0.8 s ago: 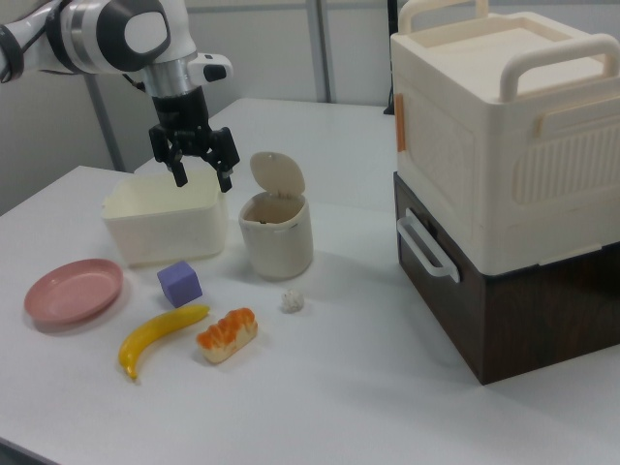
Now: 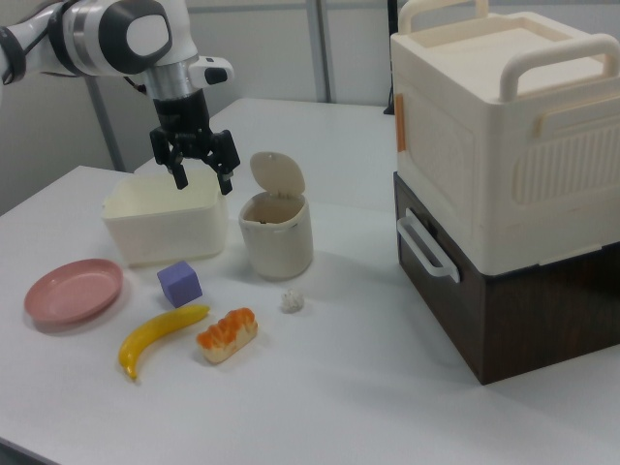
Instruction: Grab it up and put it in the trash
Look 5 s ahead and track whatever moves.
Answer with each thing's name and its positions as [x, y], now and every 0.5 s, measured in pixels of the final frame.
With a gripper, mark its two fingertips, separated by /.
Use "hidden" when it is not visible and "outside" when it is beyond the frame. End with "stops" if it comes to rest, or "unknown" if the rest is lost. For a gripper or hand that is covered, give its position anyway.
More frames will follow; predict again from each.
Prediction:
crumpled white paper ball: [293, 300] [293, 300] [293, 300] [293, 300] [292, 300] [290, 300] [288, 297] [283, 242] [278, 187] hidden hidden
gripper: [227, 193]/[186, 188] [230, 192]/[189, 187] [231, 193]/[190, 188] [262, 214]/[223, 207] [295, 260]/[255, 252] [309, 291]/[271, 286] [300, 299]/[281, 297] [296, 282]/[289, 282] [282, 183]/[273, 183] [287, 188]/[257, 182] [259, 192]/[222, 184]

